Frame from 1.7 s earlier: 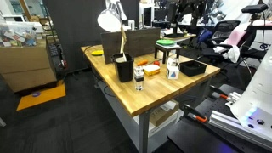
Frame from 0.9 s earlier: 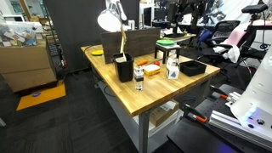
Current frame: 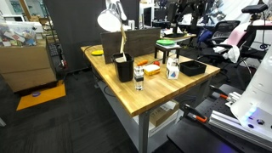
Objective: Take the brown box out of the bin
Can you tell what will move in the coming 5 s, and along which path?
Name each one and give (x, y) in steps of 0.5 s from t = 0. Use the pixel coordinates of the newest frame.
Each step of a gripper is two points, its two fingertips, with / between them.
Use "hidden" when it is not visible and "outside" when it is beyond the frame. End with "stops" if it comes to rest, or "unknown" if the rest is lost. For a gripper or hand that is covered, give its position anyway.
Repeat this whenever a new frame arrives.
gripper: (192, 28)/(175, 33) (192, 28)/(175, 33) (186, 30)/(169, 34) (176, 30)/(160, 34) (176, 30)/(160, 34) (166, 26)/(152, 31) (147, 26)/(135, 30) (146, 26)/(133, 31) (141, 28)/(129, 31) (131, 37)/(119, 40) (127, 39)/(115, 43)

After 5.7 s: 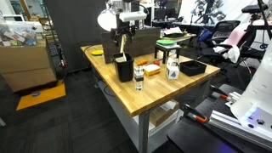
brown carton box: (122, 64) (122, 64) (122, 64) (122, 64) (122, 64) (122, 65) (121, 64) (119, 60) (120, 54) (129, 50) (144, 55)
gripper: (129, 43)/(118, 46) (127, 53)/(115, 55) (129, 55)/(117, 57) (130, 55)/(119, 58) (130, 55)/(121, 57) (127, 57)/(124, 58) (124, 57)/(124, 57) (122, 53)/(121, 53) (123, 46)/(123, 46) (131, 41)/(131, 41) (148, 48)/(148, 48)

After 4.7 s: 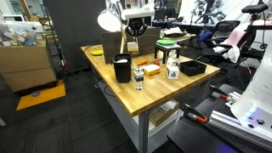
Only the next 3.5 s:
brown carton box: (133, 48) (149, 58) (153, 69) (154, 77) (154, 79) (153, 82) (155, 87) (155, 87)
gripper: (137, 42)/(137, 42) (152, 52)/(152, 52) (156, 64)/(156, 64) (157, 72)/(157, 72) (156, 74)/(156, 74) (156, 76)/(155, 76) (159, 78)/(151, 75) (160, 73)/(147, 67)

